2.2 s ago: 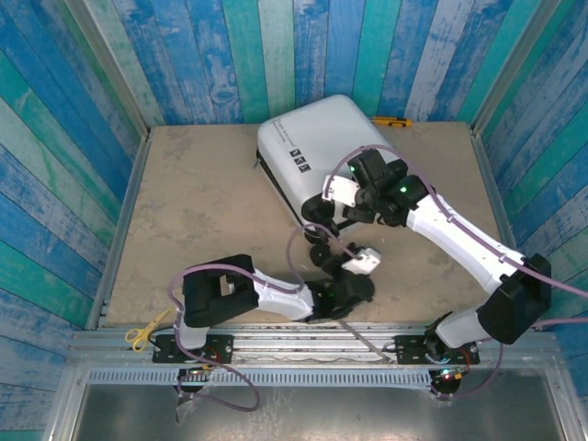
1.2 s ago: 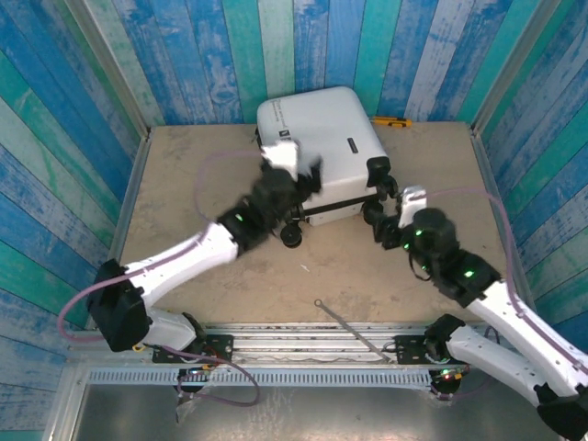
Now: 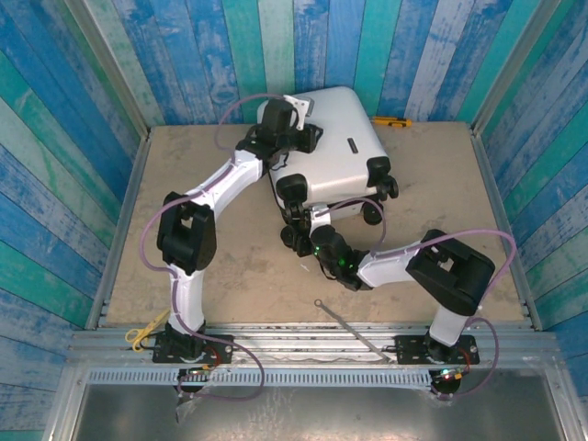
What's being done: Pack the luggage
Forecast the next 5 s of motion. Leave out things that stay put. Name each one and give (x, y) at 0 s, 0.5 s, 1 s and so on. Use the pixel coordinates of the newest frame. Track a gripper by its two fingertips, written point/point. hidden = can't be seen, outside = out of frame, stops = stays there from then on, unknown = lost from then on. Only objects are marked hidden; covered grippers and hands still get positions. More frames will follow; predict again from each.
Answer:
robot's left gripper: (310, 130)/(321, 133) (316, 133)/(316, 133) (315, 133)/(315, 133) (316, 135)/(316, 135) (309, 138)/(309, 138) (322, 158)/(322, 158) (332, 166)/(332, 167) (345, 189)/(345, 189) (348, 189)/(348, 189) (332, 186)/(332, 186) (309, 121)/(310, 121)
robot's right gripper: (291, 226)/(308, 222) (307, 220)/(307, 220) (325, 217)/(325, 217) (337, 214)/(337, 214) (355, 208)/(355, 208) (356, 209)/(356, 209) (354, 205)/(354, 205) (360, 205)/(360, 205) (367, 201)/(367, 201) (376, 194)/(376, 194) (381, 191)/(381, 191)

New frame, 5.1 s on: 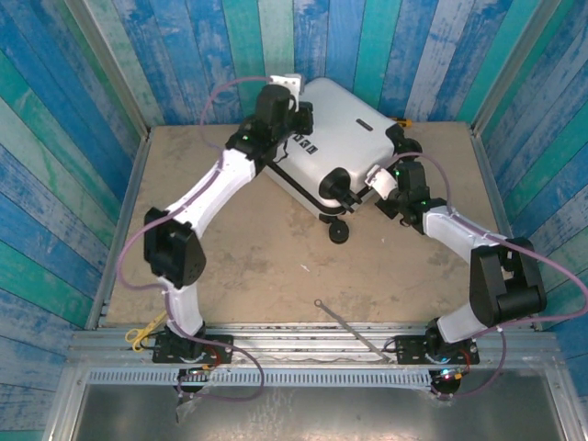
white wheeled suitcase: (330, 149) (330, 149) (330, 149) (325, 149) (320, 149) (316, 148) (317, 148) (319, 150) (319, 150) (319, 150) (311, 156)
robot's left gripper: (309, 107)/(309, 107) (327, 131)/(327, 131) (327, 132)/(327, 132) (325, 132)/(325, 132) (324, 136)/(324, 136) (329, 144)/(329, 144) (299, 147)/(323, 152) (293, 145)/(318, 150) (277, 154)/(304, 156) (219, 189)/(236, 177) (237, 190)/(249, 180)
robot's right gripper: (384, 190)/(384, 190) (384, 190)/(384, 190) (385, 188)/(385, 188) (385, 181)/(385, 181) (385, 171)/(385, 171) (384, 162)/(384, 162) (387, 161)/(387, 161) (391, 161)/(407, 152) (389, 119)/(411, 114) (375, 96)/(388, 97) (365, 112)/(370, 111)

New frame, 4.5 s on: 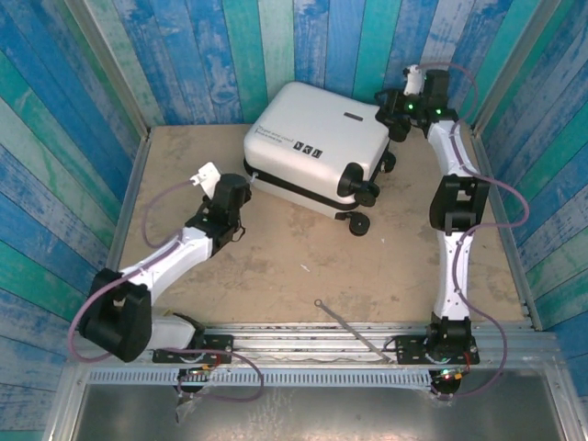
white wheeled suitcase: (319, 150) (311, 156) (303, 163) (295, 169) (295, 169) (295, 169) (295, 169) (295, 169) (295, 169) (290, 164) (284, 159)
robot's left gripper: (218, 189)/(235, 177) (237, 190)/(249, 180) (230, 199)/(240, 191) (215, 199)/(231, 187) (227, 139)/(248, 135) (288, 140)/(307, 143) (289, 156)/(307, 161) (338, 197)/(346, 202) (359, 201)/(367, 203) (365, 194)/(373, 195) (339, 165)/(354, 170)
robot's right gripper: (375, 96)/(389, 97) (365, 112)/(370, 111) (319, 182)/(322, 180) (326, 198)/(336, 192) (355, 181)/(372, 175) (346, 251)/(363, 245) (340, 215)/(359, 209) (386, 196)/(408, 193) (403, 207)/(423, 209) (403, 214)/(423, 216) (399, 217)/(420, 217)

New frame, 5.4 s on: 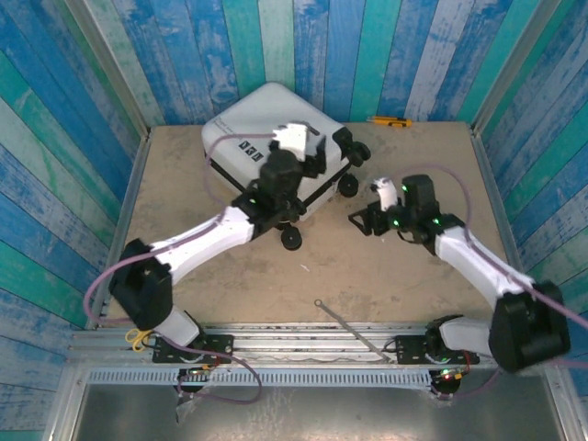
robot's left gripper: (292, 135)/(323, 139) (260, 111)/(289, 108) (272, 126)/(298, 124) (275, 131)/(301, 130) (278, 132)/(302, 131) (278, 132)/(302, 131) (281, 132)/(302, 132) (285, 146)/(302, 148) (314, 174)/(324, 177) (318, 180)/(318, 180) (316, 181)/(316, 181)
robot's right gripper: (351, 217)/(369, 208) (329, 196)/(343, 183) (325, 191)/(335, 183) (332, 191)/(343, 184) (334, 196)/(349, 188) (328, 192)/(340, 185) (336, 189)/(336, 189) (337, 189)/(337, 189) (340, 188)/(340, 188) stops

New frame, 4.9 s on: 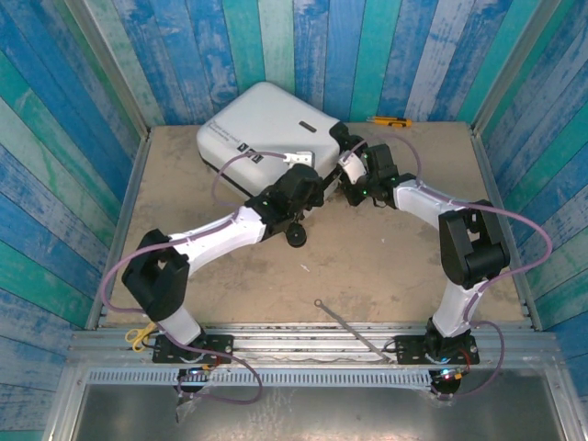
robot's left gripper: (314, 181)/(314, 181) (329, 183)/(329, 183) (347, 203)/(347, 203) (341, 186)/(342, 186) (325, 190)/(325, 190) (279, 191)/(279, 191) (227, 184)/(227, 183) (241, 151)/(265, 146) (319, 139)/(347, 137) (322, 149)/(344, 142) (273, 72)/(308, 63)
robot's right gripper: (342, 185)/(342, 185) (345, 182)/(345, 182) (345, 178)/(345, 178) (347, 177)/(347, 177) (347, 175)/(347, 175) (349, 172)/(349, 172) (343, 175)/(343, 175) (348, 162)/(348, 162) (348, 162)/(348, 162) (348, 164)/(348, 164) (346, 162)/(355, 158)

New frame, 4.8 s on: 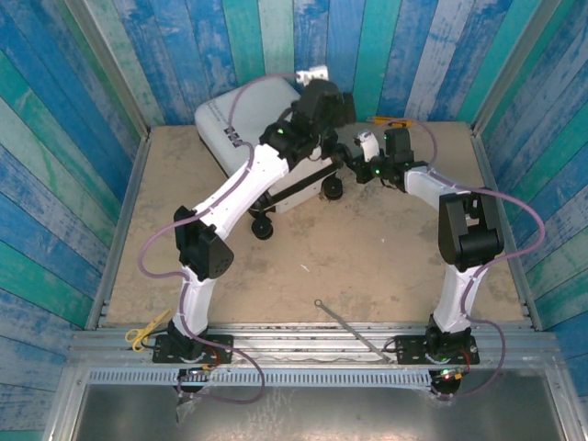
white wheeled suitcase: (268, 147) (268, 147) (268, 147) (246, 155) (223, 166) (229, 172) (237, 175) stops
robot's left gripper: (312, 103)/(347, 98) (189, 135)/(215, 116) (184, 151)/(200, 135) (172, 158)/(191, 141) (176, 121)/(195, 109) (216, 107)/(235, 104) (177, 148)/(205, 134) (134, 166)/(162, 147) (149, 169)/(176, 152) (171, 162)/(190, 153) (184, 154)/(208, 148)
robot's right gripper: (348, 164)/(348, 164) (366, 149)/(382, 150) (333, 127)/(339, 127) (308, 152)/(311, 151) (232, 250)/(233, 246) (298, 225)/(309, 216) (259, 275)/(279, 262) (211, 268)/(231, 261) (207, 250)/(225, 248) (246, 246)/(246, 246) (226, 255)/(244, 247)

